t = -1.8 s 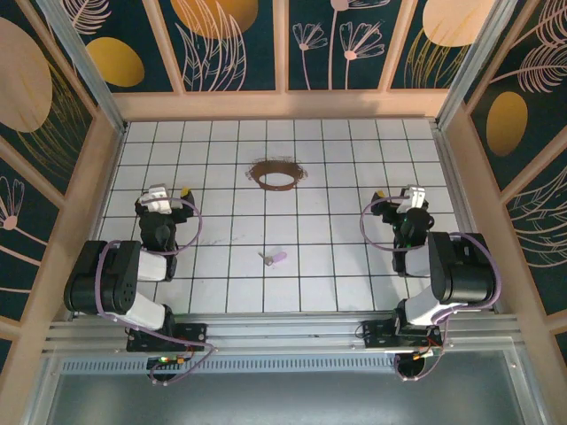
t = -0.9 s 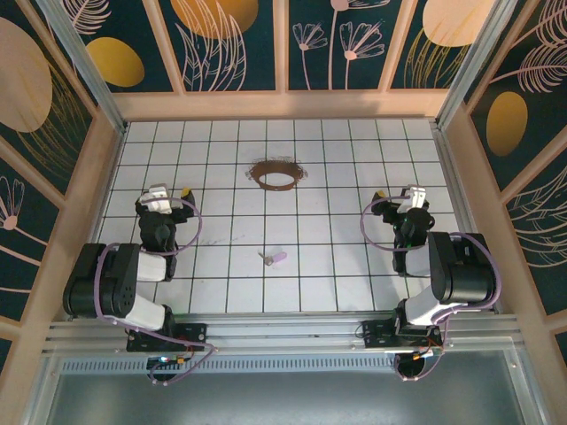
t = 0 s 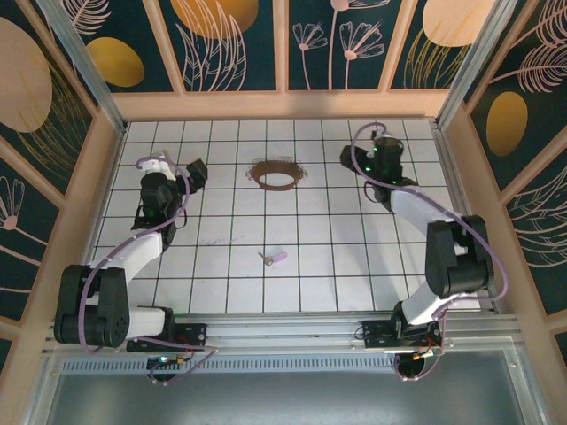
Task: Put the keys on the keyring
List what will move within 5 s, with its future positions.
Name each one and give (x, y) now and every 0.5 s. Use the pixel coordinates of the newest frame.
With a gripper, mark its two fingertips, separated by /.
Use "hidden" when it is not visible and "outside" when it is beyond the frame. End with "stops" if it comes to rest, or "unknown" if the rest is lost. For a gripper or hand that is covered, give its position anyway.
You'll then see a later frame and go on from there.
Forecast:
oval metal keyring with small rings: (276, 174) (276, 174) (276, 174) (276, 174) (276, 174) (275, 181) (273, 208) (276, 221) stops
robot's left gripper: (171, 170)/(198, 161) (202, 173)/(227, 166) (206, 174)/(231, 167) (209, 174)/(234, 167) (209, 174)/(234, 167) (209, 173)/(234, 167) (212, 173)/(237, 167) (217, 181)/(242, 176) (219, 183)/(244, 178) (230, 180)/(255, 175) (256, 195)/(282, 192)
robot's right gripper: (348, 151)/(365, 157) (307, 164)/(319, 167) (302, 172)/(313, 175) (294, 171)/(304, 174) (295, 174)/(301, 175) (299, 178)/(300, 178) (297, 204)/(298, 204) (298, 219)/(310, 218) (303, 216)/(318, 215) (306, 222)/(323, 221) (310, 217)/(331, 217)

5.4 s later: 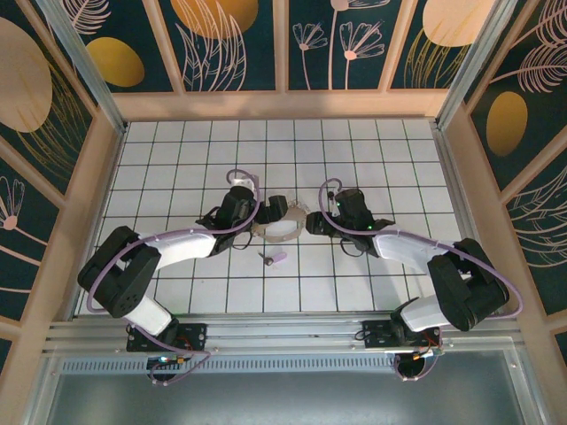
robot's left gripper: (257, 204)/(283, 201) (258, 214)/(283, 211) (257, 210)/(283, 208) (251, 199)/(278, 197) (251, 187)/(279, 186) (241, 178)/(269, 175) (241, 178)/(269, 176) (241, 178)/(269, 176) (242, 179)/(270, 176) (244, 192)/(270, 189) (253, 207)/(277, 203)
robot's right gripper: (310, 221)/(329, 222) (302, 232)/(318, 232) (293, 227)/(308, 227) (298, 219)/(312, 220) (299, 223)/(310, 223) (300, 228)/(310, 226) (298, 223)/(308, 221) (300, 218)/(308, 216) (298, 217)/(307, 215) (298, 212)/(311, 210) (303, 204)/(316, 202)

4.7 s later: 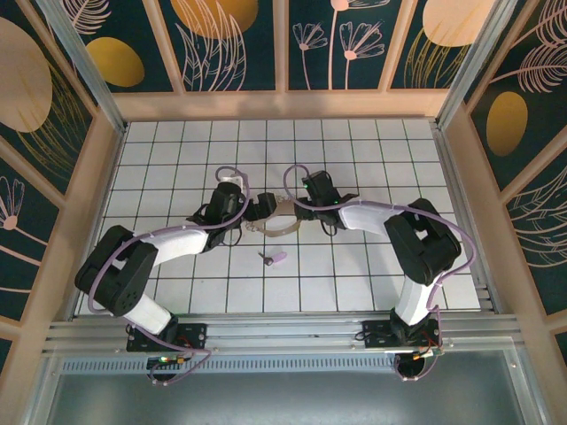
robot's left gripper: (247, 202)/(272, 198) (256, 211)/(279, 207) (259, 207)/(282, 202) (259, 193)/(284, 190) (256, 179)/(281, 176) (252, 176)/(278, 173) stops
robot's right gripper: (301, 207)/(314, 205) (303, 205)/(317, 203) (306, 210)/(319, 209) (302, 207)/(316, 206) (296, 225)/(310, 224) (295, 229)/(308, 229) (292, 222)/(305, 222) (292, 218)/(306, 217) (295, 217)/(308, 216) (298, 222)/(311, 221) (290, 218)/(304, 216)

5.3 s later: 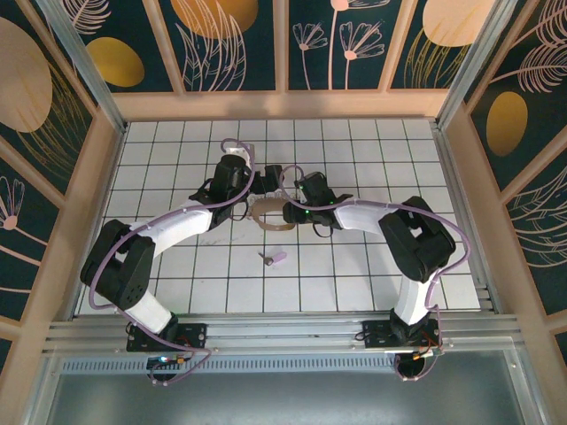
robot's right gripper: (288, 213)/(301, 212) (294, 222)/(308, 220) (291, 227)/(305, 225) (288, 220)/(301, 219) (289, 212)/(303, 211) (301, 214)/(314, 214) (299, 216)/(310, 216) (296, 212)/(307, 212) (296, 213)/(306, 213) (293, 213)/(303, 212) (294, 215)/(302, 215)

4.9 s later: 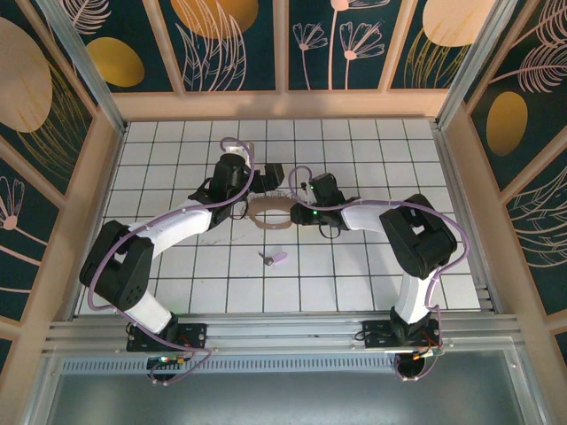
oval metal keyring with small rings: (273, 212) (273, 212) (273, 212) (272, 212) (271, 212) (271, 212) (271, 211) (271, 208) (279, 200) (287, 197) (292, 199)
robot's left gripper: (252, 170)/(279, 168) (252, 171)/(279, 168) (252, 171)/(279, 168) (252, 171)/(279, 168) (245, 165)/(272, 162) (244, 165)/(271, 162) (244, 165)/(271, 162) (244, 165)/(271, 162) (246, 165)/(272, 162) (251, 164)/(276, 162) (269, 166)/(281, 169)
robot's right gripper: (294, 214)/(302, 214) (293, 216)/(300, 216) (292, 216)/(300, 215) (292, 218)/(302, 215) (292, 219)/(301, 215) (294, 221)/(302, 217) (297, 220)/(302, 217) (299, 217)/(300, 217) (299, 191)/(299, 191) (299, 184)/(299, 184) (303, 186)/(303, 186)

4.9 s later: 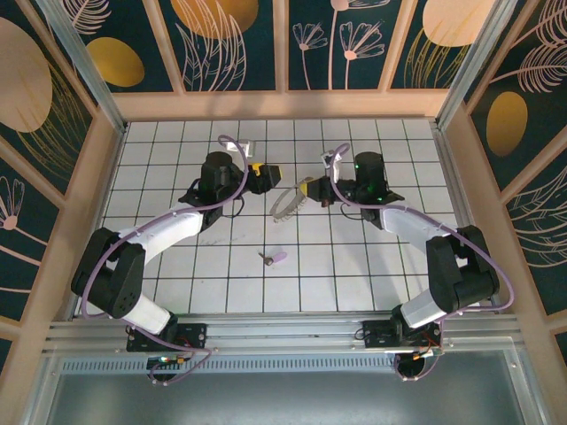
oval metal keyring with small rings: (291, 199) (293, 200) (291, 204) (291, 204) (291, 204) (291, 204) (296, 205) (301, 206) (302, 199) (298, 207) (303, 207)
robot's left gripper: (265, 166)/(280, 168) (281, 168)/(289, 173) (294, 167)/(297, 170) (298, 176)/(299, 178) (297, 177)/(300, 182) (298, 181)/(300, 184) (300, 183)/(300, 183) (300, 179)/(300, 179) stops
robot's right gripper: (302, 186)/(302, 186) (301, 185)/(301, 185) (300, 189)/(300, 189) (300, 188)/(300, 188) (300, 189)/(300, 189) (300, 189)/(300, 189) (301, 189)/(301, 189) (321, 173)/(325, 169) (315, 177)/(317, 172) (309, 179)/(311, 175) (305, 175)/(306, 175)

